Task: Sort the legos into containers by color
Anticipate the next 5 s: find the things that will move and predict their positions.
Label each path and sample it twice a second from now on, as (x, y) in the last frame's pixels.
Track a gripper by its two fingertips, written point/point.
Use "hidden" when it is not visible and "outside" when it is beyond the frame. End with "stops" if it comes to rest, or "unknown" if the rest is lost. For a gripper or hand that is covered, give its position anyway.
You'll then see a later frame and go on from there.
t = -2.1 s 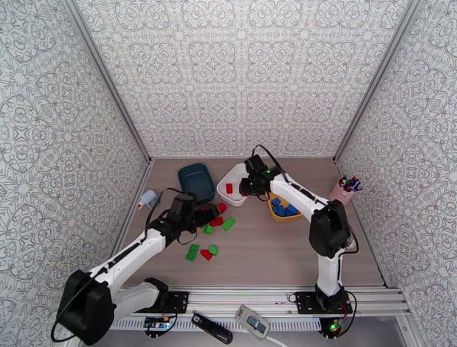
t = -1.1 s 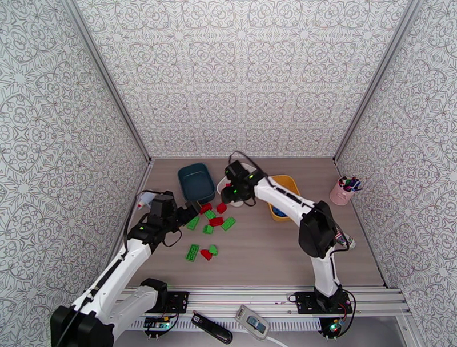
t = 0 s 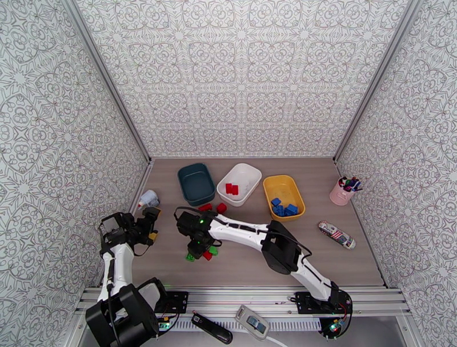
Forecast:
red sloped lego brick: (206, 254) (208, 255) (209, 253) (209, 253) hidden hidden hidden hidden hidden (244, 186) (246, 189)
left gripper: (150, 207)/(159, 211) (150, 208)/(159, 212) (159, 209)/(168, 214) (180, 208)/(188, 215) (171, 207)/(179, 213) (164, 207)/(172, 213) (164, 208)/(172, 213) (170, 209)/(177, 215) (193, 212)/(199, 219) (211, 201)/(216, 210) (205, 201)/(210, 211)
right gripper: (192, 251)/(201, 257) (196, 253)/(204, 258) (199, 243)/(207, 250) (209, 225)/(214, 232) (201, 247)/(206, 256) (196, 261)/(201, 268) (199, 258)/(203, 264) (206, 254)/(209, 260) (223, 229)/(226, 235) (241, 182)/(243, 188) (236, 179)/(239, 188)

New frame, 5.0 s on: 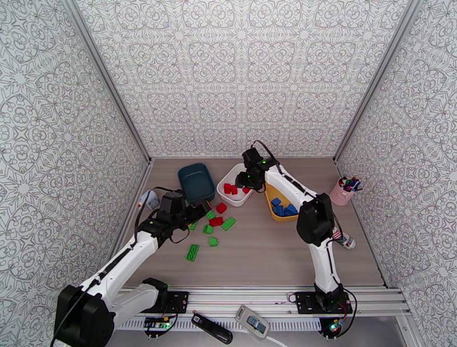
wide red lego brick: (216, 221) (216, 221) (216, 221) (216, 222) (216, 222) (217, 223) (221, 208) (240, 181) (233, 195) hidden hidden
left gripper: (205, 201)/(210, 211) (191, 201)/(197, 210) (186, 211)/(192, 219) (185, 213)/(192, 220) (185, 214)/(192, 221) (186, 214)/(193, 221) (197, 213)/(203, 221) (209, 204)/(214, 213) (208, 203)/(214, 213) (193, 201)/(199, 210) (186, 209)/(192, 217)
right gripper: (236, 179)/(239, 188) (208, 206)/(212, 213) (204, 218)/(209, 226) (205, 219)/(211, 226) (207, 220)/(212, 226) (210, 221)/(214, 227) (215, 204)/(218, 211) (233, 176)/(236, 182) (231, 182)/(234, 190) (211, 203)/(214, 211) (209, 216)/(214, 223)

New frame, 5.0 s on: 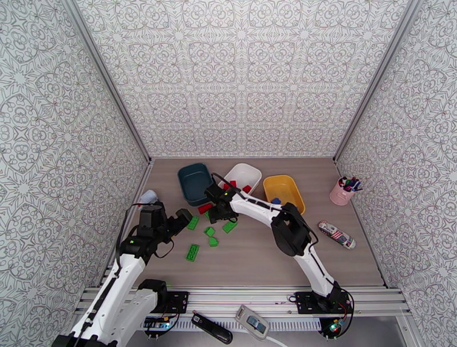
square red lego brick: hidden (221, 208) (221, 209) hidden hidden (224, 208) (224, 208) (226, 203) (232, 191) (240, 192) hidden
left gripper: (186, 209)/(192, 217) (185, 211)/(192, 219) (185, 212)/(191, 220) (185, 213)/(191, 220) (185, 213)/(191, 221) (185, 214)/(191, 221) (185, 214)/(191, 221) (190, 212)/(196, 220) (197, 208)/(203, 216) (203, 203)/(207, 212) (193, 202)/(198, 211)
right gripper: (209, 216)/(214, 223) (211, 210)/(216, 216) (211, 207)/(216, 212) (213, 208)/(219, 213) (215, 209)/(220, 213) (215, 206)/(220, 210) (216, 206)/(221, 210) (218, 201)/(222, 206) (225, 189)/(228, 195) (232, 179)/(235, 186) (215, 192)/(218, 200)

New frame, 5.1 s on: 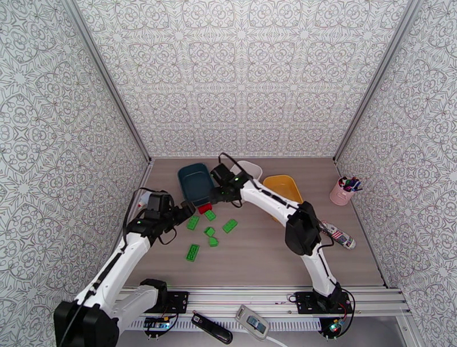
long red lego brick: (205, 208) (205, 208) hidden hidden hidden hidden (236, 191) (244, 183) hidden hidden (243, 189)
left gripper: (191, 202)/(196, 211) (183, 210)/(189, 217) (180, 214)/(186, 221) (182, 215)/(189, 222) (187, 215)/(193, 223) (193, 216)/(199, 223) (203, 211)/(208, 221) (202, 209)/(206, 219) (200, 213)/(203, 223) (197, 217)/(200, 226) (189, 221)/(200, 224)
right gripper: (210, 196)/(214, 203) (199, 205)/(204, 212) (193, 210)/(198, 216) (194, 209)/(199, 214) (198, 206)/(202, 211) (204, 199)/(207, 205) (228, 188)/(231, 194) (229, 173)/(231, 181) (225, 196)/(228, 204) (227, 217)/(229, 226) (229, 222)/(232, 231)

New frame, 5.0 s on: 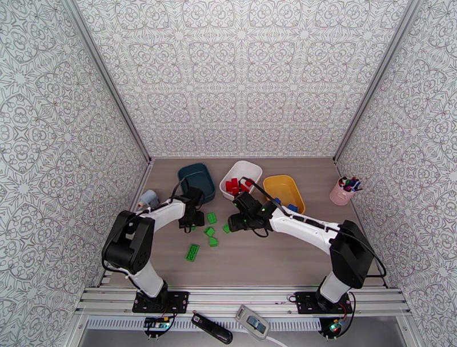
long green lego brick: (193, 223) (193, 223) hidden hidden (200, 188) stops
medium green lego brick: (212, 218) (212, 218) (212, 218) (212, 218) (212, 218) hidden hidden hidden (213, 218) hidden (194, 194)
left gripper: (189, 221)/(200, 224) (191, 222)/(199, 224) (199, 217)/(206, 220) (193, 189)/(198, 194) (195, 185)/(198, 192) (201, 201)/(207, 205) (207, 217)/(216, 218) (208, 220)/(217, 219) (209, 218)/(217, 218) (200, 198)/(207, 196) (196, 189)/(203, 186)
right gripper: (229, 222)/(232, 231) (229, 222)/(232, 231) (225, 221)/(228, 231) (221, 219)/(224, 228) (223, 218)/(226, 228) (227, 221)/(230, 231) (232, 224)/(234, 234) (232, 225)/(235, 235) (232, 226)/(234, 235) (215, 218)/(218, 228) (222, 219)/(225, 228)

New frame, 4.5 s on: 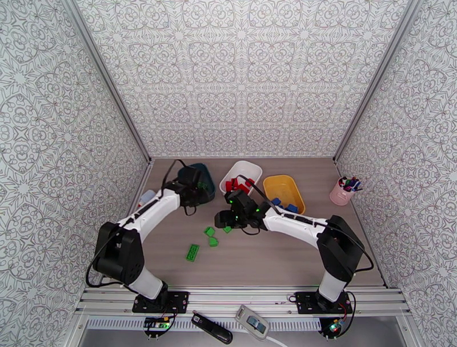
long green lego brick: (230, 226) (230, 226) (230, 226) (230, 226) hidden hidden hidden hidden (197, 189) stops
left gripper: (200, 198)/(207, 196) (196, 189)/(203, 186) (215, 196)/(217, 204) (229, 214)/(232, 223) (230, 220)/(234, 228) (228, 223)/(234, 229) (219, 212)/(225, 217) (205, 191)/(210, 198) (196, 188)/(201, 195) (195, 211)/(202, 217) (194, 235)/(203, 240)
right gripper: (215, 218)/(218, 228) (222, 219)/(225, 228) (233, 219)/(235, 229) (246, 227)/(249, 237) (249, 230)/(252, 239) (249, 230)/(251, 240) (241, 227)/(244, 236) (228, 220)/(231, 229) (220, 217)/(223, 227) (221, 222)/(223, 231) (221, 226)/(224, 235)

